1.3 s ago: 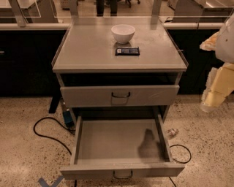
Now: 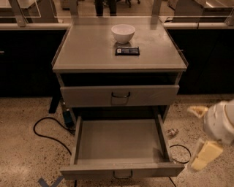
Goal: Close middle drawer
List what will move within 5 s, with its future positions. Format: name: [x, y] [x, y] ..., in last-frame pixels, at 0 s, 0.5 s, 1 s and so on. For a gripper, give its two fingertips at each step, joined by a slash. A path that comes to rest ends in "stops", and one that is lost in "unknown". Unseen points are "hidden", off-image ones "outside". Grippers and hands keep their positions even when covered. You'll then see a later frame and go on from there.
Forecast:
robot gripper: [188, 109]/[191, 170] [182, 139]/[187, 186] [178, 145]/[186, 186] outside outside outside outside [157, 170]/[161, 186] [157, 172]/[160, 186] [156, 175]/[159, 186] [153, 172]/[153, 186]

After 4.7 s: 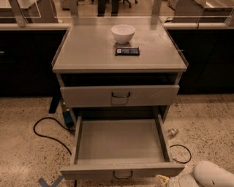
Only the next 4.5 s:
grey drawer with black handle: [121, 145] [121, 142] [121, 139] [121, 135] [121, 131] [121, 129] [121, 126] [121, 123] [120, 118] [120, 115]
robot gripper: [156, 176]/[158, 186] [151, 171]/[151, 186] [147, 165]/[144, 186] [142, 159]/[136, 186] [137, 152]/[127, 186] [136, 149]/[126, 183] [135, 145]/[125, 177] [134, 140]/[124, 170] [132, 133]/[121, 163] [132, 129]/[121, 158]

